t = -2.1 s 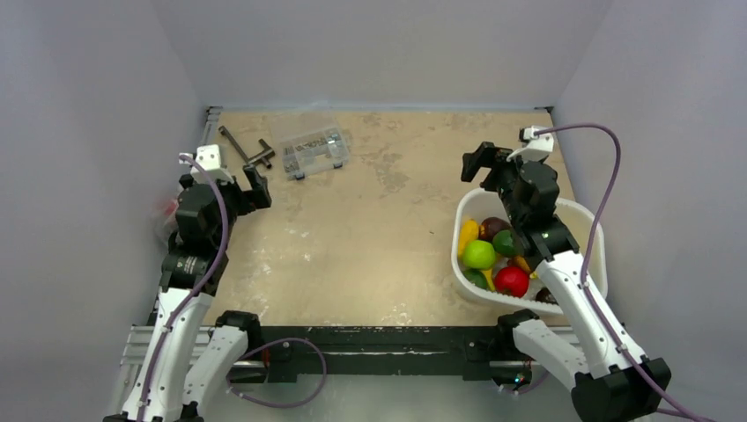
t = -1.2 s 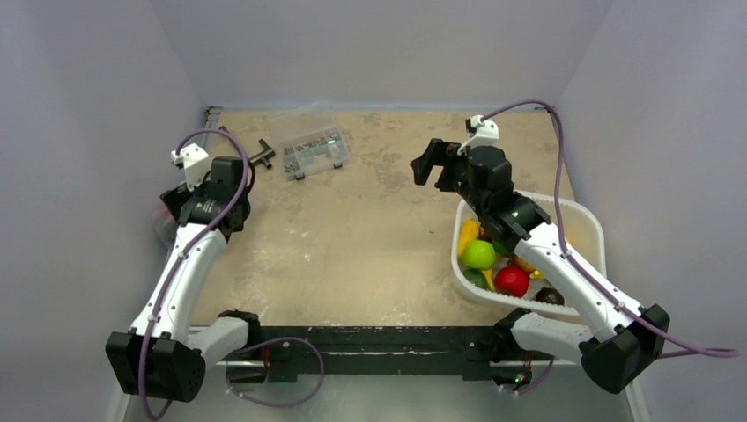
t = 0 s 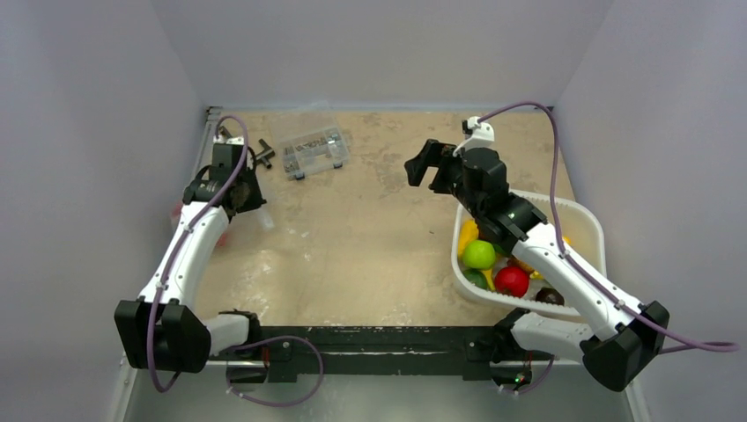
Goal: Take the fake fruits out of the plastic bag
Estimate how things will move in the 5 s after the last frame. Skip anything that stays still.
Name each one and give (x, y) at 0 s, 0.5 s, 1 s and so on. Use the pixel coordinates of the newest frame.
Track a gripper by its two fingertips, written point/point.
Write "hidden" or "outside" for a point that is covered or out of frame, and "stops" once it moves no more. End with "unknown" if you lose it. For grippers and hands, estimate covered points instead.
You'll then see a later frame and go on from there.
translucent plastic bag: (215, 224) (264, 236) (303, 246) (305, 245) (313, 240) (315, 241) (316, 244) (317, 244) (317, 244) (318, 241) (321, 236)
red-orange fake mango: (218, 238) (268, 245) (307, 252) (308, 251) (319, 251) stops
red round fake fruit: (182, 215) (234, 224) (275, 232) (275, 233) hidden hidden hidden (283, 243) (280, 244) (283, 240) (293, 233)
robot's left gripper: (256, 203)/(256, 203) (310, 202)/(310, 202) (296, 195)/(327, 210) (254, 191)/(293, 197) (282, 203)/(315, 218) (303, 228)/(321, 237) (306, 227)/(306, 227) (305, 225)/(305, 225) (304, 224)/(304, 224) (299, 220)/(299, 220) (277, 210)/(277, 210)
robot's right gripper: (407, 162)/(439, 167) (390, 175)/(421, 176) (362, 193)/(393, 185) (317, 233)/(342, 224) (339, 215)/(339, 215) (338, 216)/(339, 216) (334, 215)/(350, 212) (316, 200)/(344, 192) (323, 204)/(333, 201) (341, 203)/(341, 203) (366, 202)/(366, 202)

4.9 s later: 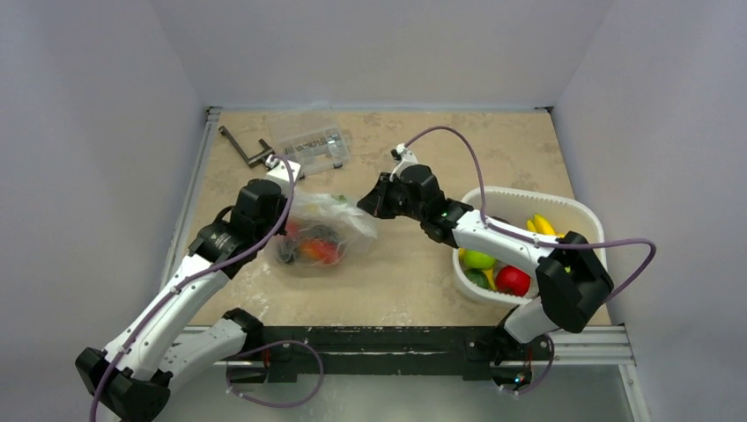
dark round fake fruit: (287, 251) (301, 266) (295, 270) (292, 273) (288, 277) (292, 277) (292, 277) (292, 277) (292, 277) (289, 270) (292, 267)
red-orange fake mango: (319, 251) (330, 254) (328, 256) (323, 258) (322, 266) (325, 265) stops
red round fake fruit: (289, 230) (303, 244) (292, 247) (289, 248) (284, 252) (286, 252) (286, 252) (286, 252) (286, 252) (286, 245) (290, 243)
robot's left gripper: (278, 210)/(278, 210) (282, 210)/(306, 221) (296, 217)/(318, 230) (300, 219)/(300, 219) (276, 210)/(276, 210) (279, 211)/(279, 211) (281, 212)/(281, 212) (281, 212)/(281, 212) (282, 212)/(282, 212) (274, 209)/(274, 209) (261, 205)/(263, 206)
robot's right gripper: (359, 203)/(359, 203) (362, 206)/(362, 206) (346, 218)/(346, 218) (347, 216)/(347, 216) (365, 211)/(365, 211) (361, 202)/(377, 204) (331, 216)/(345, 229) (336, 215)/(342, 231) (329, 200)/(334, 216) (343, 203)/(343, 203) (382, 200)/(382, 200)

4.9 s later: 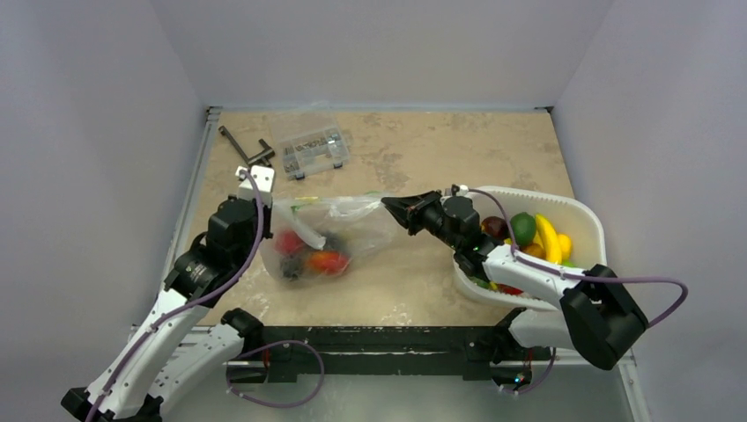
translucent plastic bag: (324, 238) (326, 238) (327, 238) (327, 238) (326, 237) (317, 232) (319, 220) (322, 215) (317, 219) (319, 216) (320, 214)
dark round fake fruit: (291, 267) (294, 269) (295, 269) (295, 269) (295, 269) (295, 268) (309, 261) (325, 261) (325, 267) stops
red-orange fake mango: (328, 262) (331, 263) (331, 263) (331, 263) (331, 263) (328, 257) (337, 240) (340, 231) (331, 234) (335, 232) (342, 233)
red round fake fruit: (288, 242) (295, 244) (296, 245) (296, 245) (296, 245) (290, 244) (297, 240) (307, 244) (305, 253) (306, 252) (311, 257)
dark fake grapes: (329, 246) (329, 247) (329, 247) (329, 247) (328, 247) (321, 241) (325, 229) (325, 224) (316, 230) (320, 228) (328, 230)
robot's left gripper: (261, 205)/(261, 205) (267, 205)/(294, 215) (278, 222)/(306, 220) (308, 248)/(322, 223) (307, 225)/(318, 199) (307, 199)/(307, 199) (283, 223)/(283, 223) (293, 257)/(293, 257) (293, 262)/(293, 262) (292, 269)/(292, 269) (286, 270)/(286, 270)
robot's right gripper: (383, 200)/(383, 200) (378, 199)/(378, 199) (381, 203)/(381, 203) (377, 203)/(377, 203) (377, 203)/(377, 203) (381, 205)/(381, 206) (362, 179)/(362, 179) (332, 156)/(351, 153) (336, 191)/(360, 178) (340, 179)/(343, 178) (320, 115)/(320, 115)

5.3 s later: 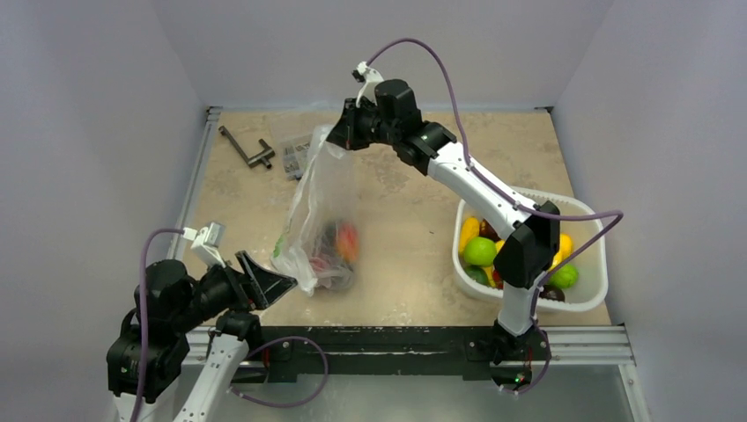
dark round fake fruit: (334, 275) (336, 276) (336, 276) (336, 276) (336, 276) hidden hidden hidden hidden (348, 268) (343, 255)
red-orange fake mango: (347, 242) (347, 242) (347, 242) (347, 242) (347, 243) (348, 244) (349, 241) (349, 237) hidden hidden (333, 220)
red round fake fruit: (317, 269) (314, 274) (314, 274) (314, 274) (314, 274) hidden hidden hidden (316, 271) (322, 269) (314, 252)
dark fake grapes: (331, 237) (331, 237) (331, 237) (331, 237) hidden hidden (329, 225) hidden hidden hidden (323, 212)
robot's left gripper: (276, 282)/(294, 279) (256, 226)/(287, 227) (274, 188)/(306, 187) (301, 193)/(309, 194) (307, 199)/(307, 199) (282, 193)/(282, 193) (289, 192)/(289, 192) (302, 188)/(302, 188) (302, 189)/(302, 189) (291, 188)/(291, 188) (268, 159)/(268, 159)
robot's right gripper: (327, 136)/(327, 136) (326, 144)/(334, 143) (321, 154)/(351, 147) (330, 187)/(360, 173) (293, 243)/(311, 211) (270, 272)/(270, 272) (287, 300)/(290, 293) (288, 312)/(305, 274) (307, 234)/(341, 229) (339, 224)/(341, 224) (344, 191)/(344, 191)

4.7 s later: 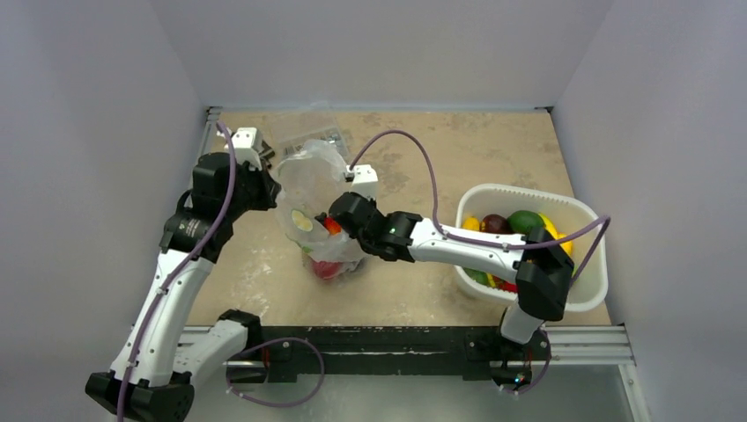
translucent plastic bag: (321, 210) (330, 213) (334, 218) (337, 216) (339, 216) (338, 215) (334, 215) (333, 218) (330, 222) (324, 225) (321, 228)
dark round fake fruit: (349, 263) (339, 248) (332, 245) (330, 246) (329, 245) (326, 244) (321, 245) (316, 248) hidden hidden hidden
red-orange fake mango: (335, 225) (331, 217) (330, 218) (334, 216) (334, 215) (333, 216) (330, 219) (328, 223) (324, 228) (316, 227) hidden
red round fake fruit: (326, 266) (306, 242) (294, 232) (302, 223) (303, 223) (301, 224) (294, 226) (289, 227) stops
dark fake grapes: (323, 219) (323, 207) (323, 208) (329, 201) (331, 200) (332, 200) (331, 202) (331, 205) (313, 206) (306, 206) (303, 207)
robot's left gripper: (278, 186)/(278, 186) (284, 165)/(284, 165) (318, 210)/(318, 210) (298, 238)/(325, 243) (311, 266)/(339, 267) (324, 268)/(335, 268) (297, 274)/(297, 274) (299, 278)/(299, 278) (297, 283)/(297, 283) (292, 282)/(292, 282) (288, 287)/(288, 287)
robot's right gripper: (348, 216)/(348, 216) (348, 204)/(348, 204) (367, 256)/(377, 254) (342, 256)/(368, 244) (334, 253)/(363, 246) (331, 251)/(353, 247) (341, 251)/(342, 250) (332, 246)/(334, 245) (316, 238)/(319, 236) (300, 246)/(317, 236) (302, 253)/(319, 242)

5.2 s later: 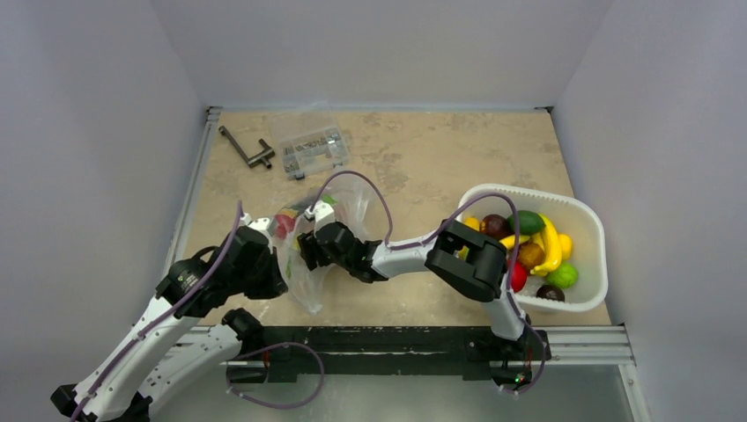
translucent plastic bag: (320, 228) (324, 224) (329, 218) (333, 213) stops
dark round fake fruit: hidden hidden (340, 230) (377, 221) (420, 218) (463, 215) (473, 218) stops
dark fake grapes: (302, 207) (307, 209) (312, 210) (313, 209) stops
robot's left gripper: (286, 288)/(286, 288) (286, 289)/(286, 289) (285, 285)/(285, 285) (292, 266)/(292, 266) stops
robot's right gripper: (303, 252)/(320, 241) (304, 233)/(322, 223) (329, 227)/(347, 217) (365, 216)/(385, 208) (456, 175)/(478, 182) (470, 207)/(488, 217) (466, 204)/(490, 218) (463, 192)/(492, 205) (367, 220)/(391, 209) (320, 243)/(325, 240) (325, 220)/(330, 219)

